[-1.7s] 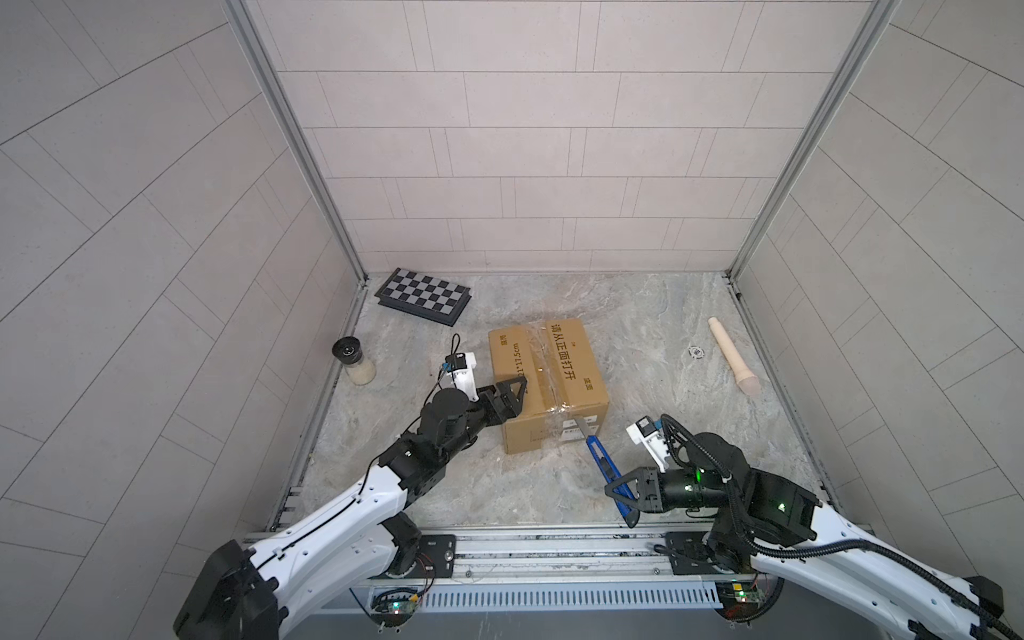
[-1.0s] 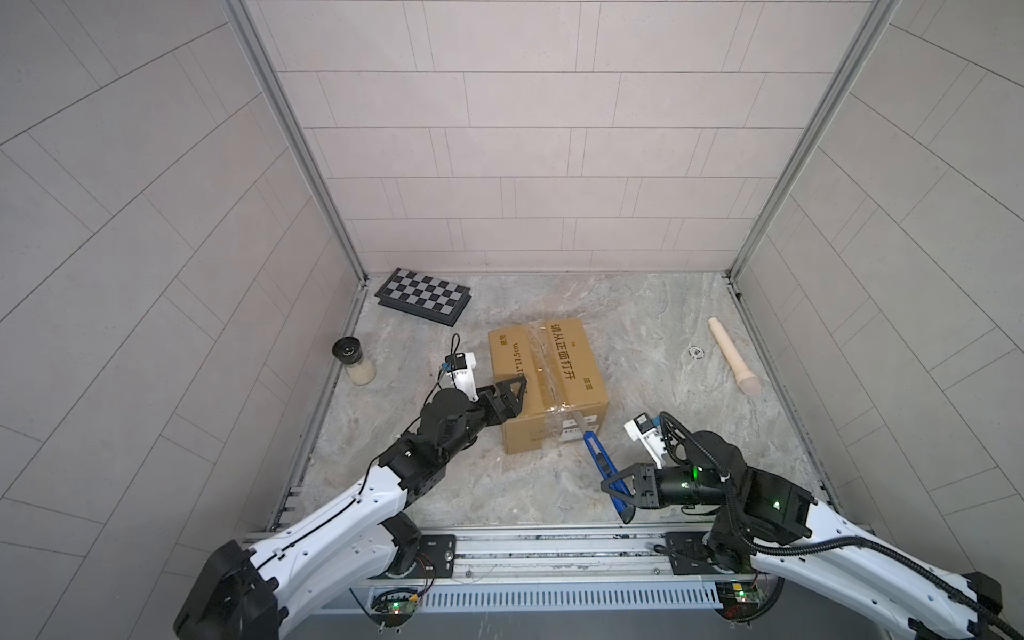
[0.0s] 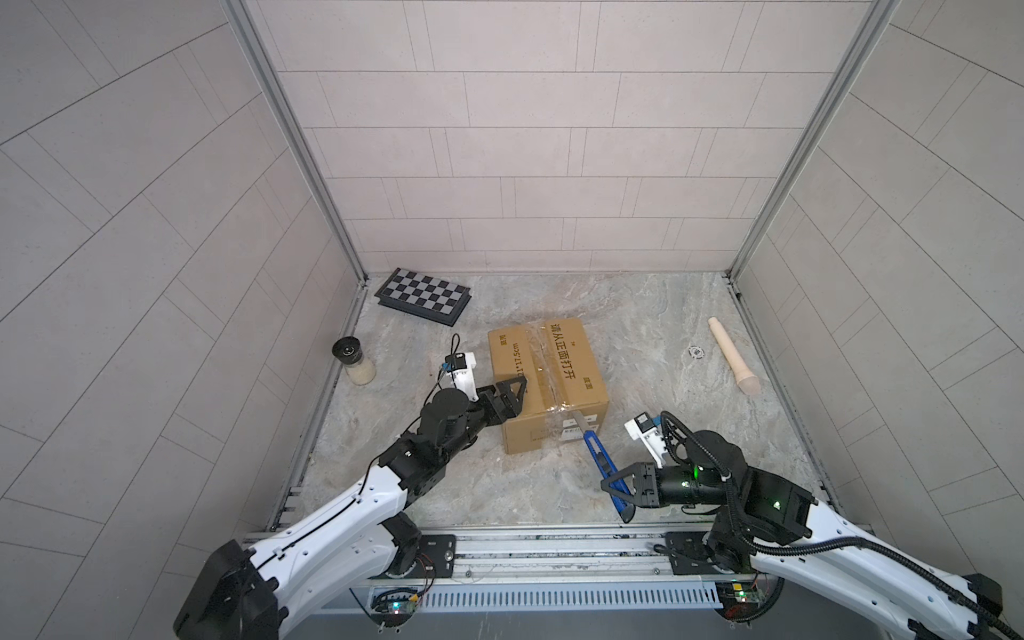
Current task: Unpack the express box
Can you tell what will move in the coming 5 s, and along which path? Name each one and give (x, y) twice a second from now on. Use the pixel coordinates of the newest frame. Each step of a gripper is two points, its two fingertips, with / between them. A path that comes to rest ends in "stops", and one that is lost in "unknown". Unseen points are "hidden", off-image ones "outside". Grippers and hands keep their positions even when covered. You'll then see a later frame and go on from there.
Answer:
blue utility knife: (606, 470) (606, 470) (606, 469) (605, 467) (601, 459) (594, 454) (597, 456) (598, 470) (597, 466) stops
right gripper: (600, 483)/(608, 493) (601, 481)/(608, 491) (601, 480)/(608, 490) (599, 478)/(607, 488) (594, 470)/(601, 480) (586, 464)/(594, 474) (589, 467)/(597, 477) (590, 482)/(598, 491) (589, 478)/(597, 487) stops

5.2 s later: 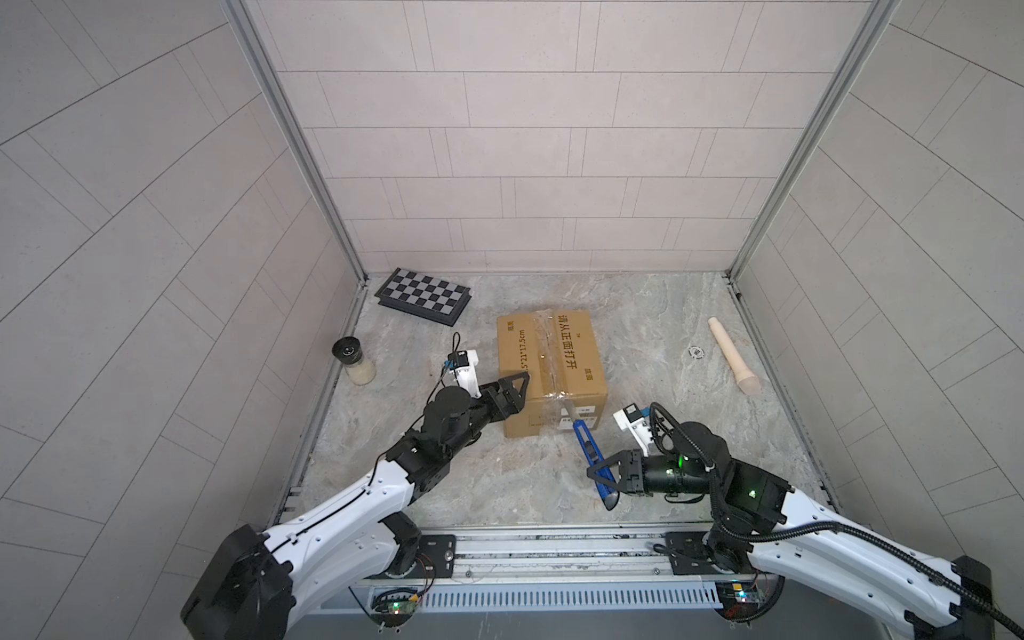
blue utility knife: (594, 459) (595, 458) (595, 456) (594, 451) (589, 446) (584, 442) (578, 437) (575, 435) (576, 439) (578, 443) (618, 440)
right gripper: (586, 470)/(594, 480) (588, 469)/(595, 479) (588, 467)/(594, 477) (585, 462)/(592, 472) (581, 457)/(588, 467) (576, 453)/(583, 463) (570, 448)/(576, 458) (565, 447)/(573, 456) (568, 450)/(575, 460) (571, 454)/(577, 464) (610, 452)/(618, 461)

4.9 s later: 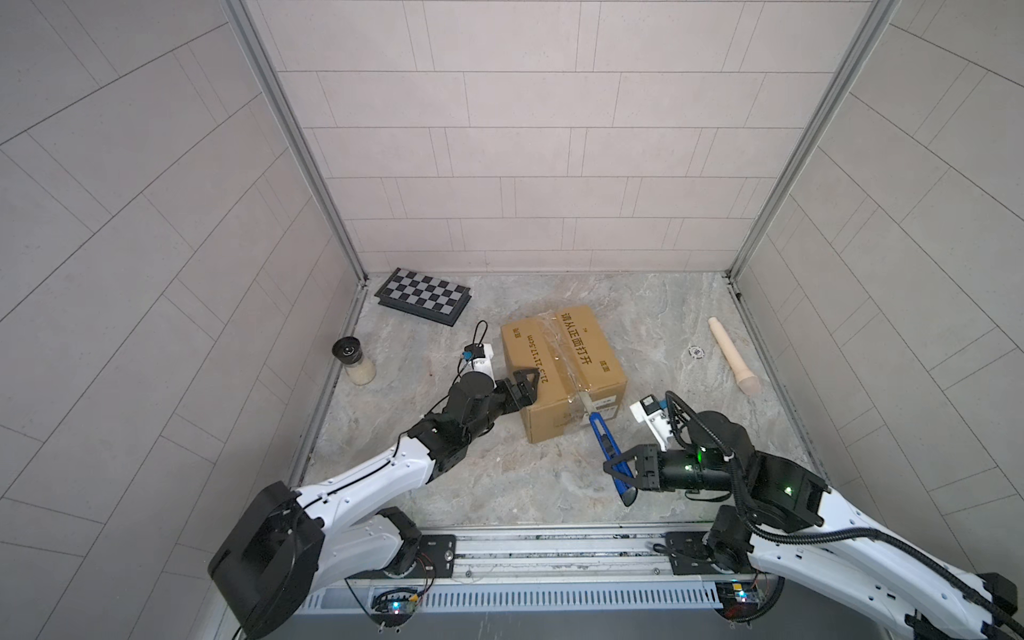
blue utility knife: (611, 453) (646, 391) (650, 352) (630, 337) (629, 341) (629, 341) (634, 344) (635, 346) hidden (635, 346) hidden
left gripper: (538, 370)/(536, 398) (526, 365)/(524, 395) (515, 364)/(514, 395) (507, 367)/(505, 399) (504, 368)/(502, 402) (505, 371)/(503, 402) (514, 364)/(512, 394) (534, 350)/(530, 378) stops
right gripper: (603, 464)/(611, 474) (639, 403)/(645, 411) (645, 362)/(650, 370) (627, 341)/(632, 349) (626, 344)/(629, 354) (626, 338)/(628, 355) (633, 322)/(632, 342) (617, 338)/(621, 363) (566, 361)/(575, 390) (557, 363)/(567, 391) (556, 361)/(567, 389)

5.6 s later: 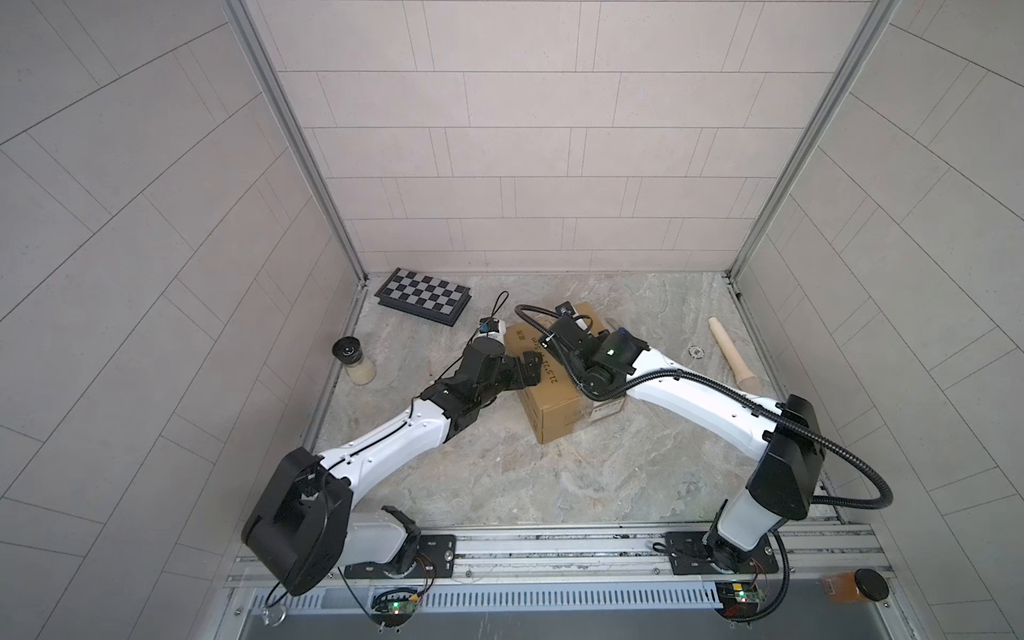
brown cardboard box: (566, 371) (566, 371) (566, 371) (566, 371) (566, 371) (566, 370) (566, 370) (568, 370) (567, 368) (555, 356) (525, 354)
left gripper: (541, 355)/(539, 381) (541, 355)/(539, 381) (542, 355)/(539, 381) (542, 355)/(540, 381) (542, 355)/(541, 381) (539, 356)/(537, 382) (530, 357)/(528, 384) (499, 328)/(500, 351) (510, 302)/(510, 322) (523, 334)/(510, 362) (503, 351)/(488, 388)
right gripper: (555, 358)/(568, 386) (570, 354)/(582, 381) (564, 357)/(574, 383) (554, 355)/(566, 382) (550, 354)/(563, 381) (567, 350)/(577, 378) (610, 341)/(611, 370) (632, 361)/(636, 385) (640, 377)/(648, 402) (597, 355)/(605, 373) (582, 320)/(589, 338)

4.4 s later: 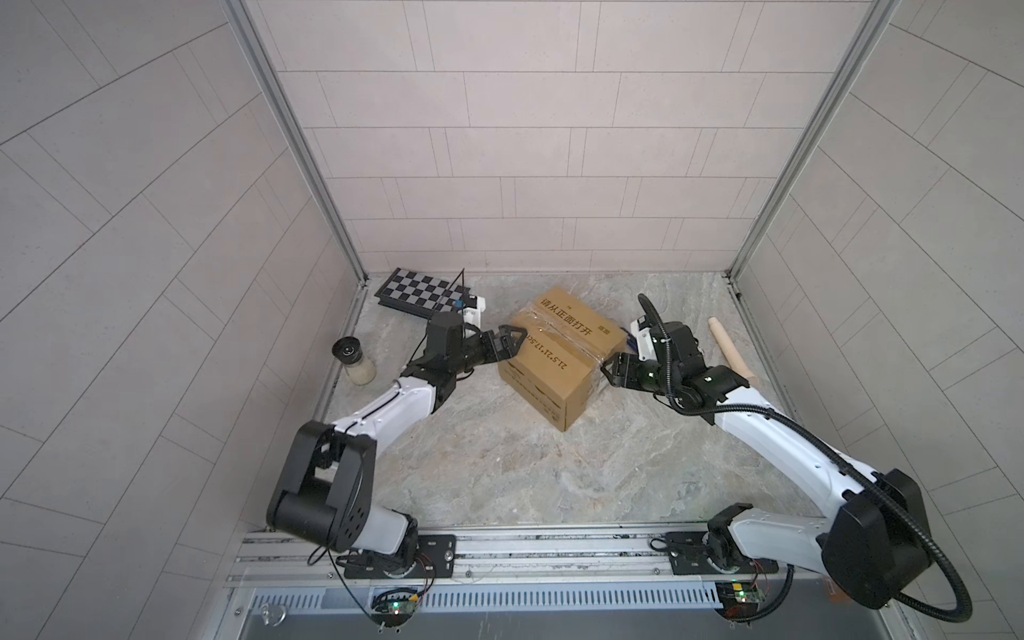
brown cardboard box: (562, 357) (527, 354) stops
blue utility knife: (635, 346) (635, 346) (635, 346) (635, 346) (635, 346) (634, 345) (632, 345) (631, 345) (614, 343) (579, 339) (559, 349)
left gripper: (526, 330)/(515, 355) (507, 354)/(491, 391) (488, 328)/(482, 357) (483, 320)/(478, 347) (472, 333)/(469, 362) (469, 339)/(466, 370) (470, 340)/(467, 370) (471, 339)/(468, 368) (497, 334)/(490, 364) (541, 329)/(529, 360) (553, 327)/(547, 352)
right gripper: (602, 365)/(610, 382) (579, 318)/(586, 336) (611, 347)/(618, 368) (617, 348)/(620, 368) (615, 330)/(618, 354) (621, 332)/(624, 353) (621, 336)/(625, 352) (621, 340)/(626, 351) (609, 353)/(615, 366) (582, 374)/(590, 389) (562, 384)/(570, 399)

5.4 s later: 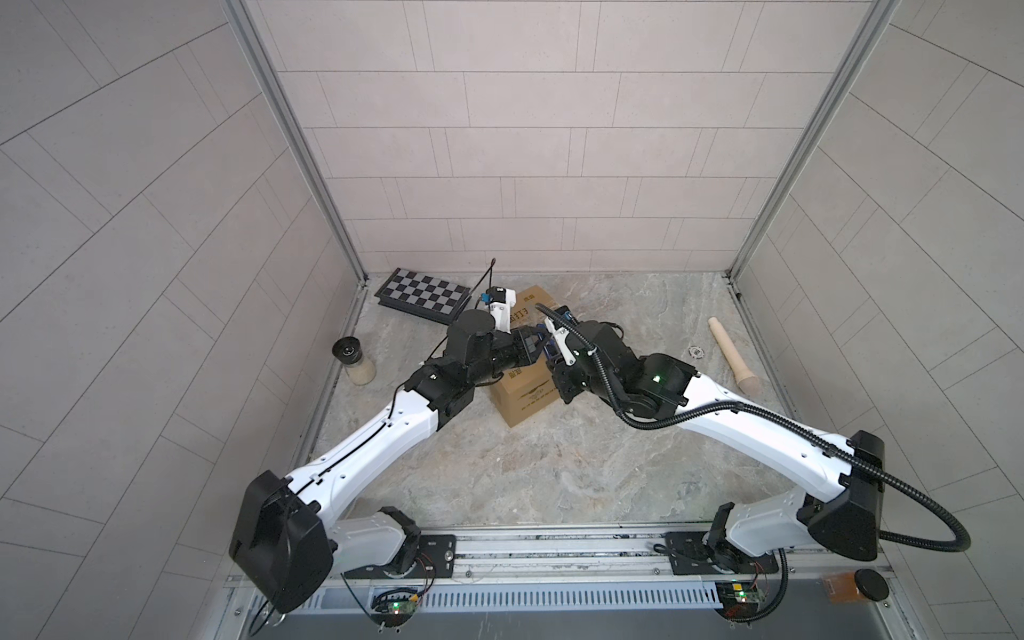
brown cardboard box: (525, 354) (525, 354) (525, 354) (525, 354) (526, 354) (524, 355) (521, 362) (520, 363) (537, 372) stops
blue utility knife: (555, 350) (556, 352) (549, 338) (566, 322) (604, 316) (595, 357) (620, 344) (593, 327) (625, 340) (585, 349) (559, 358)
left gripper: (549, 328)/(546, 344) (551, 327)/(547, 337) (542, 314)/(540, 323) (542, 313)/(543, 321) (489, 324)/(490, 347) (492, 310)/(490, 333) (492, 299)/(489, 324) (485, 337)/(480, 364) (495, 332)/(489, 356) (501, 342)/(501, 367) (502, 346)/(504, 372)
right gripper: (558, 386)/(566, 402) (566, 356)/(580, 384) (551, 349)/(563, 368) (565, 335)/(575, 347) (604, 326)/(610, 340) (601, 370)/(610, 384) (623, 355)/(631, 368) (594, 331)/(602, 342) (628, 348)/(636, 362) (586, 359)/(595, 374) (555, 368)/(566, 382)

